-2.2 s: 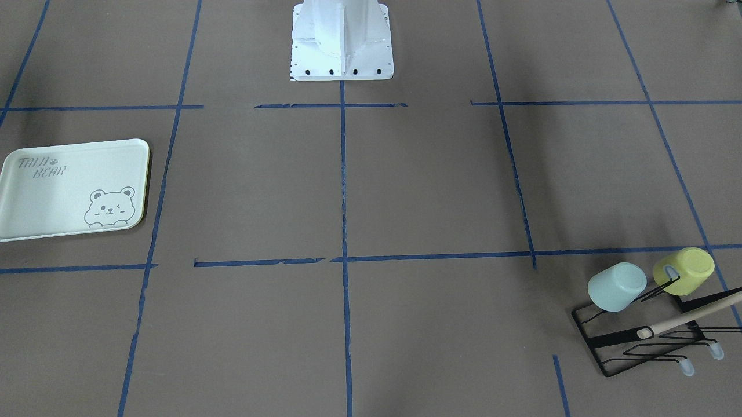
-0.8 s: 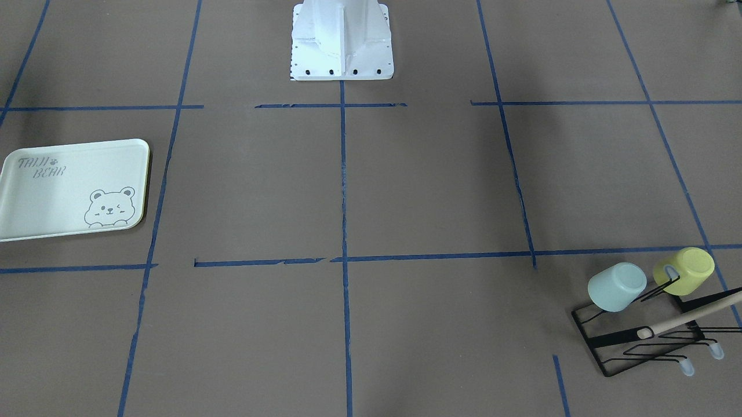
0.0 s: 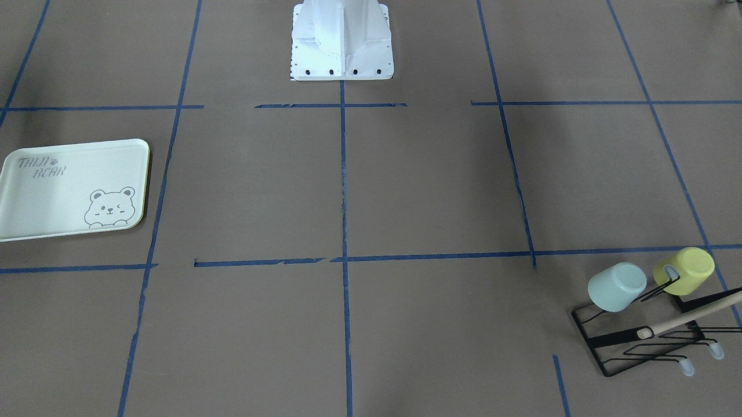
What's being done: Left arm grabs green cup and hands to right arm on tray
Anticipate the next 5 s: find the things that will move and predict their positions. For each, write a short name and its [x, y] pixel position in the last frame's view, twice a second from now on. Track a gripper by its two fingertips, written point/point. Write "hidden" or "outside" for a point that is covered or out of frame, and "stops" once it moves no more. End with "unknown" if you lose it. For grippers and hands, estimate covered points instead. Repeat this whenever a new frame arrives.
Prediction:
robot's left gripper: outside outside outside [740, 205]/[688, 211] [695, 227]/[646, 240] [675, 251]/[628, 267] [668, 272]/[624, 287] [660, 275]/[616, 289] [651, 276]/[608, 289] [645, 278]/[602, 291] [642, 282]/[599, 295]

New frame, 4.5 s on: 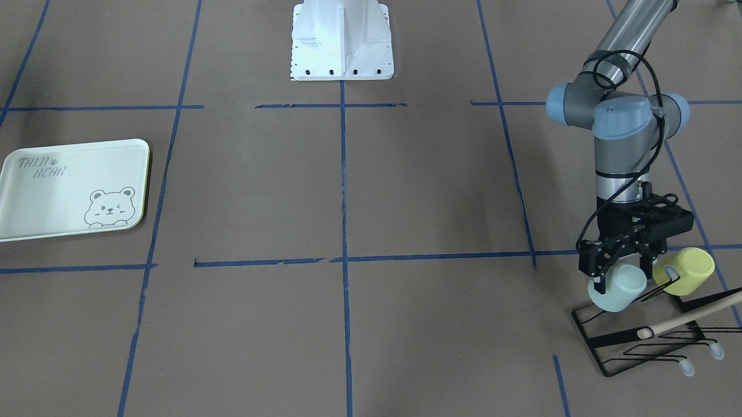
pale green cup: [617, 286] [617, 286] [617, 286] [617, 286] [617, 287] [625, 290] [642, 289] [666, 281] [650, 276] [592, 254] [518, 219]
robot's left gripper: [645, 278]/[602, 291] [642, 282]/[599, 295] [643, 283]/[598, 295] [646, 284]/[600, 295] [646, 287]/[606, 297] [648, 292]/[615, 300] [669, 293]/[634, 301] [701, 285]/[663, 293] [690, 277]/[656, 285] [622, 259]/[596, 265] [521, 216]/[505, 217]
robot's right gripper: outside outside outside outside outside outside outside outside outside outside [73, 156]/[38, 176]

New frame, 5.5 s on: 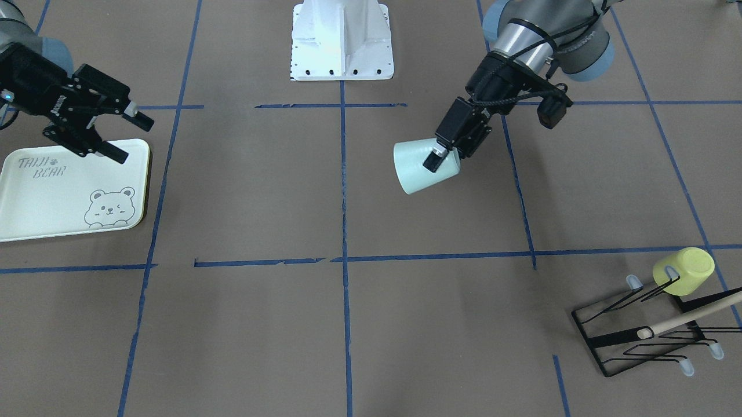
pale green cup: [425, 164] [401, 133] [376, 101] [361, 85] [356, 85] stops
robot's left gripper: [438, 172]/[426, 167] [386, 122]/[378, 105] [373, 111]/[370, 90] [365, 104]/[363, 85] [360, 105]/[357, 86] stops
robot's right gripper: [155, 125]/[133, 156] [239, 67]/[230, 109] [291, 25]/[291, 70] [305, 29]/[306, 71] [324, 44]/[323, 84] [336, 48]/[332, 87] [345, 54]/[340, 92] [351, 60]/[347, 90] [355, 66]/[352, 85] [355, 73]/[353, 84] [355, 73]/[353, 85]

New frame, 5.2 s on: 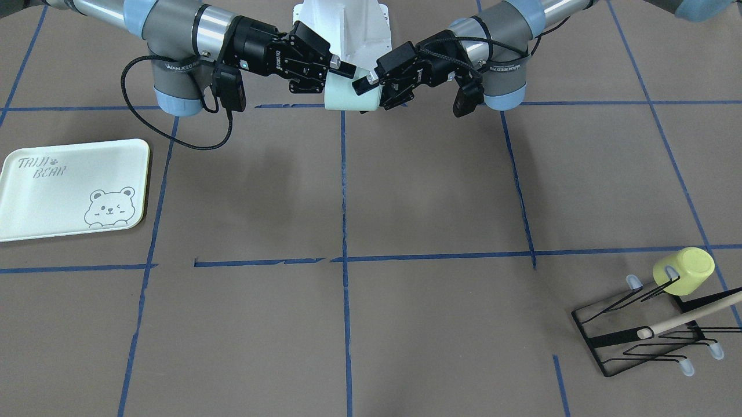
pale green cup: [352, 89] [352, 88] [352, 86] [348, 89] [340, 96] [318, 117] [250, 177] [163, 186] [71, 186] [36, 185] [37, 185]
robot's left gripper: [358, 108]/[355, 90] [358, 108]/[355, 90] [363, 108]/[360, 84] [366, 112]/[364, 88] [380, 129]/[379, 106] [422, 188]/[413, 175] [507, 217]/[480, 216] [636, 196]/[596, 193] outside/[699, 155] outside outside
robot's right gripper: [355, 73]/[353, 85] [357, 77]/[355, 85] [357, 75]/[357, 77] [358, 69]/[357, 71] [356, 66]/[355, 67] [329, 105]/[328, 107] [268, 172]/[267, 173] [181, 171]/[179, 171] [80, 176]/[78, 177] [27, 170]/[25, 171] [41, 186]/[39, 186]

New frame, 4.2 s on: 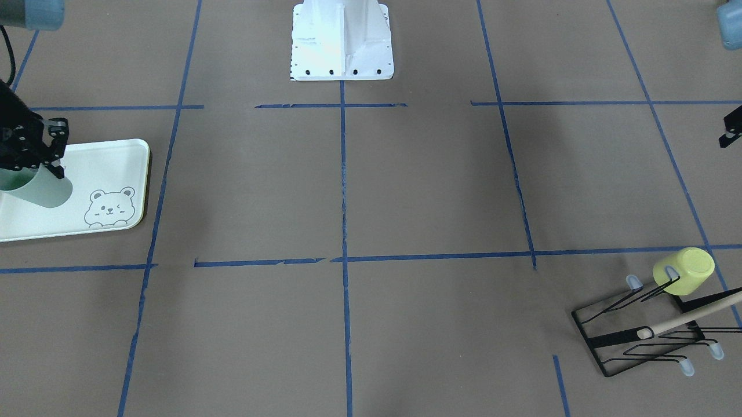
pale green cup: [35, 185] [36, 185] [37, 185] [41, 185] [54, 183] stops
robot's left gripper: outside/[732, 140] outside outside outside outside outside outside outside outside outside outside
robot's right gripper: [53, 173]/[50, 174] [24, 178]/[22, 178] [57, 187]/[55, 187] [67, 177]/[65, 177] [78, 178]/[73, 178] [95, 172]/[63, 176] [52, 161]/[2, 171] outside outside stops

